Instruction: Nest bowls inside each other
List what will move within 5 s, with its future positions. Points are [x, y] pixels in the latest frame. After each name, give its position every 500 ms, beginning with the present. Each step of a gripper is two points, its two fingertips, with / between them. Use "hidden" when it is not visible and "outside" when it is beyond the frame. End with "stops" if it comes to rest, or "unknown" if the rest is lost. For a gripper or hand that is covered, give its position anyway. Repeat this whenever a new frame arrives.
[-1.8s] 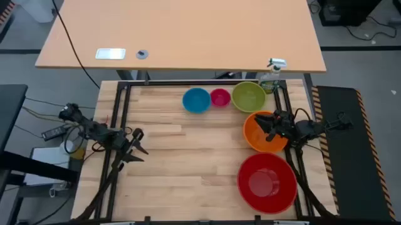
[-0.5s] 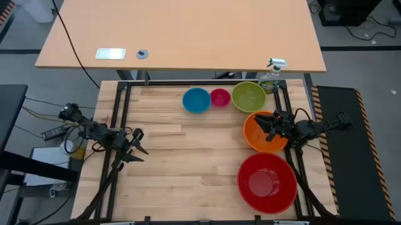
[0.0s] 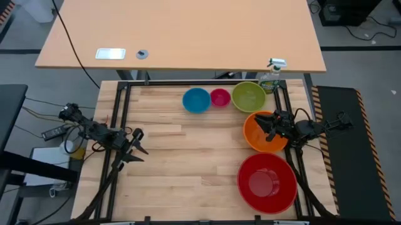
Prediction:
orange bowl: [266, 132] [266, 132] [266, 132] [266, 132] [266, 132] [266, 132] [266, 132] [265, 132] [259, 132] [247, 132] [236, 134]
robot's left gripper: [147, 154]/[143, 161] [136, 144]/[133, 152] [135, 144]/[132, 151] [136, 144]/[132, 151] [138, 133]/[135, 140] [149, 104]/[152, 110] [163, 102]/[167, 108] [166, 109]/[168, 115] [166, 117]/[168, 124] stops
robot's right gripper: [254, 118]/[255, 115] [254, 118]/[255, 115] [260, 112]/[260, 109] [258, 116]/[259, 113] [260, 118]/[263, 115] [263, 117]/[266, 113] [271, 115]/[277, 109] [272, 116]/[275, 112] [270, 118]/[270, 118] [260, 119]/[261, 118] [246, 119]/[246, 119]

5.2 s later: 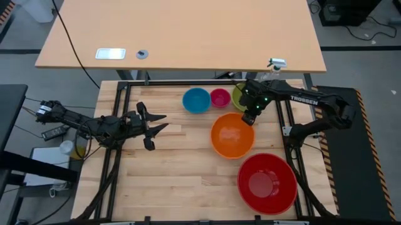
orange bowl: [232, 136] [236, 152] [259, 170] [269, 177] stops
green bowl: [249, 97] [249, 97] [249, 97] [249, 97] [249, 97] [249, 97] [249, 97] [248, 96] [252, 94] [258, 92] [262, 125]
robot's right gripper: [243, 120]/[243, 120] [242, 132]/[242, 132] [270, 151]/[270, 151] [273, 156]/[273, 156] [274, 159]/[276, 153] [252, 124]/[254, 118] [247, 116]/[248, 105] [249, 113]/[250, 106] [250, 111]/[250, 111] [255, 111]/[255, 110] [261, 147]/[261, 147]

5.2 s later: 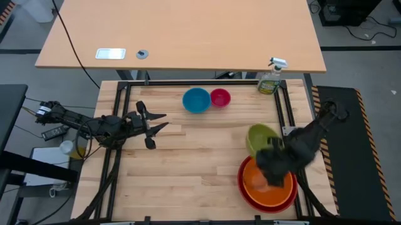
green bowl: [264, 142] [272, 167] [268, 175] [266, 177] [265, 179] [265, 180] stops
robot's left gripper: [166, 115]/[168, 122] [165, 107]/[168, 114] [164, 102]/[167, 109] [164, 102]/[167, 108] [164, 102]/[167, 108] [164, 102]/[167, 109] [164, 102]/[167, 108] [165, 103]/[168, 109] [166, 109]/[169, 115] stops
robot's right gripper: [266, 165]/[266, 165] [275, 194]/[275, 194] [268, 198]/[268, 198] [265, 200]/[265, 198] [270, 202]/[271, 194] [265, 197]/[266, 190] [253, 165]/[254, 158] [231, 140]/[232, 134] [200, 123]/[201, 116] [196, 116]/[196, 108] [198, 112]/[198, 109]

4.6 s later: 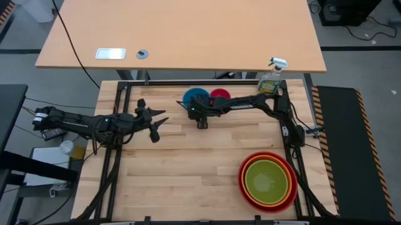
blue bowl: [197, 101] [196, 100] [194, 99] [194, 107] [199, 117] [214, 130] [229, 143] [245, 157] [259, 170] [271, 174] [271, 174]
robot's right gripper: [197, 116]/[197, 108] [198, 111]/[198, 110] [195, 112]/[195, 112] [192, 119]/[192, 119] [200, 130]/[200, 130] [210, 145]/[210, 144] [228, 159]/[228, 158] [243, 176]/[243, 176] [255, 189]/[255, 189] [266, 193]/[266, 193] [266, 192]/[266, 191]

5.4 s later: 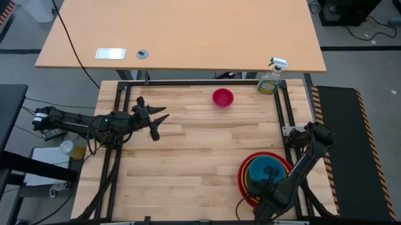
robot's right gripper: [262, 188]/[262, 188] [260, 190]/[260, 189] [259, 191]/[260, 187] [259, 194]/[261, 186] [253, 194]/[256, 185] [252, 193]/[254, 184] [250, 190]/[252, 181] [241, 179]/[243, 170] [229, 161]/[231, 154] [224, 150]/[226, 142] [218, 126]/[220, 120]

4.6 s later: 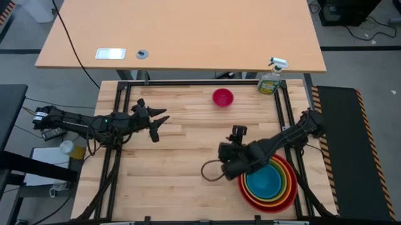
small pink bowl: [222, 97] [222, 97] hidden hidden hidden [223, 111] [235, 144] [259, 176] hidden hidden hidden
robot's left gripper: [166, 110]/[169, 116] [166, 110]/[169, 116] [166, 111]/[169, 117] [166, 110]/[169, 117] [167, 111]/[169, 117] [173, 136]/[171, 143] [177, 127]/[176, 134] [176, 120]/[176, 127] [175, 120]/[175, 127] [175, 120]/[175, 128] [176, 124]/[175, 131]
robot's right gripper: [225, 146]/[227, 138] [214, 120]/[216, 114] [213, 104]/[217, 97] [214, 106]/[218, 99] [220, 107]/[221, 105] [219, 122]/[219, 122] [231, 157]/[231, 157] [257, 191]/[257, 191] [262, 187]/[262, 185] [259, 188]/[261, 181] [258, 186]/[261, 175]

